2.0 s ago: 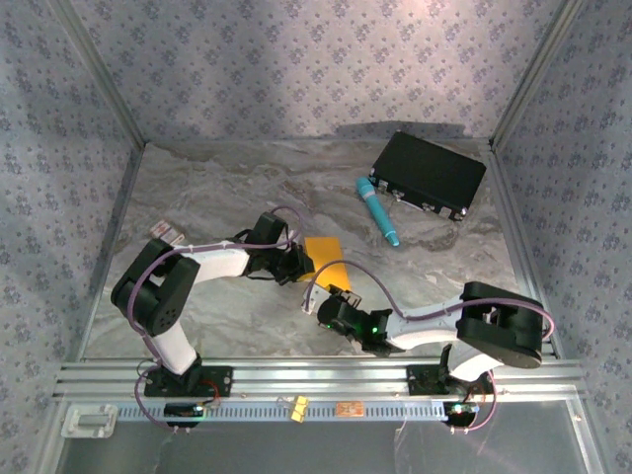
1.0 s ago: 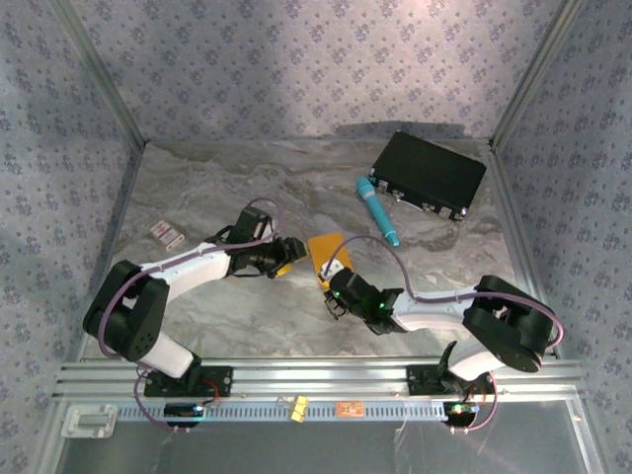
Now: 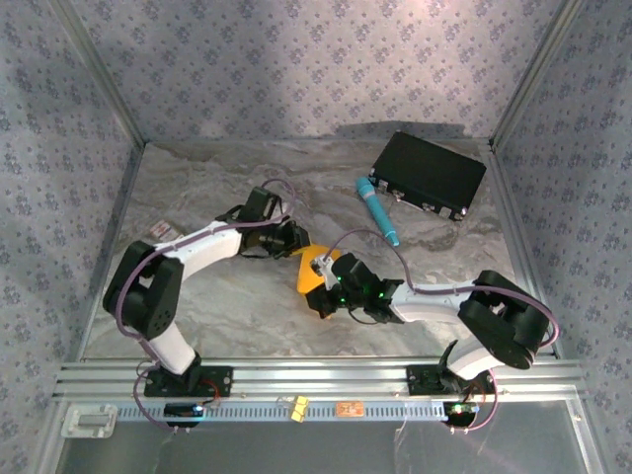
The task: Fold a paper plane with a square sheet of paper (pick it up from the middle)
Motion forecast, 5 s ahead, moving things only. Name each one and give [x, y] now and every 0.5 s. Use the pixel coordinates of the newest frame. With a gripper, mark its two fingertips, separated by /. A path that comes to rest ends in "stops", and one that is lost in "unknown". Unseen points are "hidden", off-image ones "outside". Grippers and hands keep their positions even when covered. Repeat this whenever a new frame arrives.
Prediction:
robot's left gripper: [306, 248]/[310, 245] [324, 261]/[326, 260] [322, 267]/[324, 267] [322, 267]/[324, 267] [322, 267]/[324, 266] [323, 267]/[324, 266] [322, 267]/[324, 266] [323, 267]/[324, 266] [323, 267]/[324, 266] [323, 257]/[327, 255] [303, 249]/[305, 248]
robot's right gripper: [306, 298]/[306, 297] [306, 302]/[307, 301] [312, 296]/[313, 296] [323, 296]/[324, 296] [326, 294]/[326, 294] [326, 291]/[327, 291] stops

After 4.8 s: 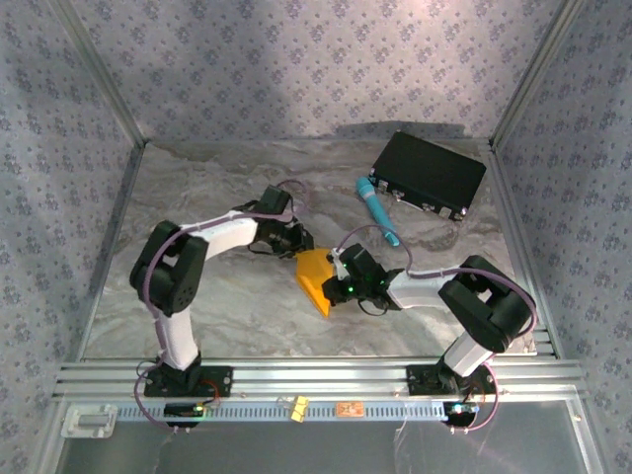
robot's left gripper: [308, 252]/[313, 250] [310, 271]/[310, 270] [314, 277]/[314, 277] [312, 283]/[312, 283] stops
robot's right gripper: [325, 289]/[325, 289] [325, 288]/[326, 288] [325, 288]/[325, 288] [325, 288]/[325, 288] [325, 288]/[325, 288] [325, 288]/[325, 288] [323, 288]/[328, 286] [325, 283]/[328, 283] [308, 300]/[309, 300] [311, 304]/[313, 304] [313, 306]/[315, 306]

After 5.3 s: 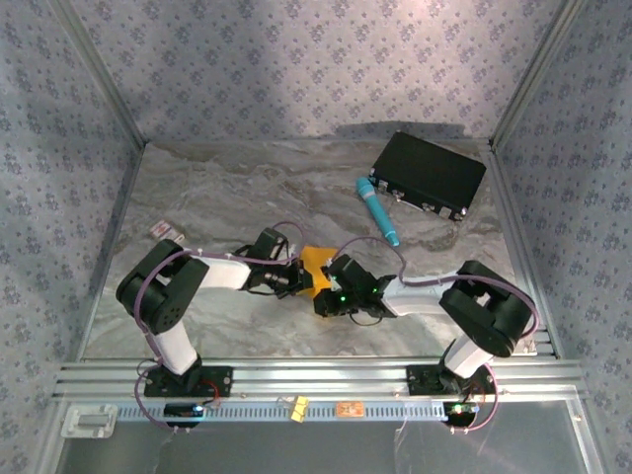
robot's right gripper: [316, 307]/[318, 307] [324, 313]/[326, 313] [331, 317]/[333, 316] [318, 296]/[319, 296] [316, 298]/[318, 298] [310, 300]/[312, 300] [320, 305]/[321, 306] [331, 316]/[333, 316] [317, 305]/[318, 305] [329, 314]/[331, 315] [318, 298]/[320, 299]

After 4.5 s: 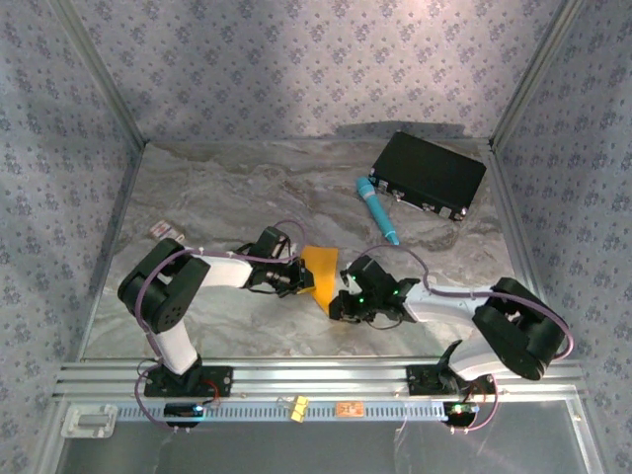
robot's left gripper: [314, 286]/[314, 286] [314, 286]/[315, 286] [312, 280]/[314, 278] [315, 290]/[317, 289] [314, 285]/[315, 285] [305, 277]/[306, 276] [298, 273]/[299, 273] [284, 267]/[286, 265] [305, 278]/[308, 277] [305, 283]/[307, 282] [306, 283]/[307, 282]
robot's right gripper: [329, 315]/[331, 315] [318, 298]/[320, 299] [322, 302]/[323, 302] [321, 302]/[322, 302] [321, 301]/[321, 301] [321, 300]/[321, 300] [321, 299]/[321, 299] [322, 302]/[322, 302] [325, 303]/[325, 304] [323, 301]/[324, 301] [332, 315]/[334, 315]

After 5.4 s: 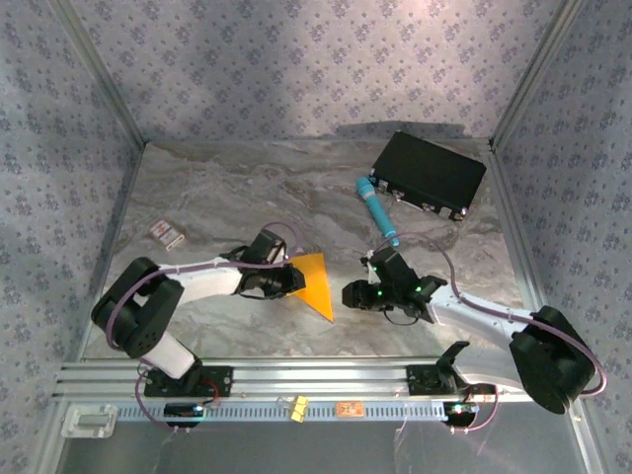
robot's left gripper: [299, 289]/[304, 286] [278, 278]/[288, 272] [277, 277]/[285, 270] [278, 279]/[287, 271] [280, 280]/[288, 272] [282, 279]/[291, 271] [285, 277]/[296, 267] [290, 275]/[299, 266] [300, 268]/[303, 265] [298, 266]/[298, 265] [293, 263]/[293, 263]
robot's right gripper: [344, 298]/[355, 299] [340, 289]/[352, 291] [327, 284]/[338, 285] [325, 286]/[336, 287] [323, 289]/[332, 289] [322, 286]/[324, 286] [325, 285]/[326, 285] [328, 286]/[330, 286] [329, 285]/[331, 285] [335, 285]/[348, 285] [319, 299]/[331, 288]

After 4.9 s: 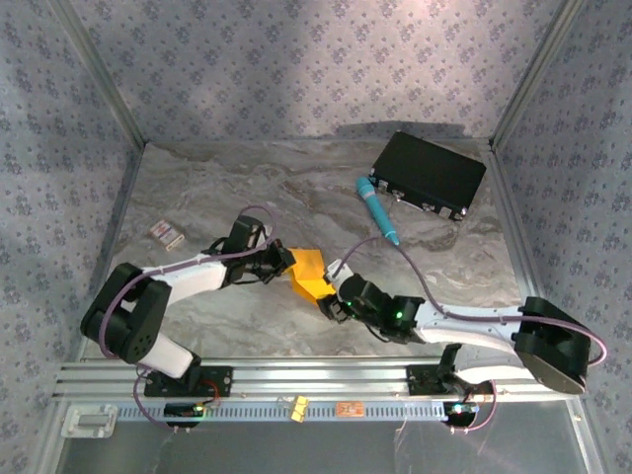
robot's left gripper: [295, 263]/[296, 263] [296, 266]/[296, 265] [295, 267]/[296, 265] [296, 265]/[297, 264] [296, 265]/[297, 264] [291, 268]/[300, 259] [282, 265]/[295, 251] [288, 261]/[300, 249] [293, 260]/[295, 258] [294, 259]/[294, 259] [282, 259]/[295, 248]
robot's right gripper: [321, 296]/[333, 287] [317, 303]/[328, 291] [317, 302]/[325, 293] [319, 301]/[323, 296] [321, 301]/[324, 298] [323, 299]/[325, 297] [320, 292]/[322, 290] [318, 292]/[321, 289] [317, 293]/[322, 290] [320, 295]/[324, 291] [320, 297]/[321, 296]

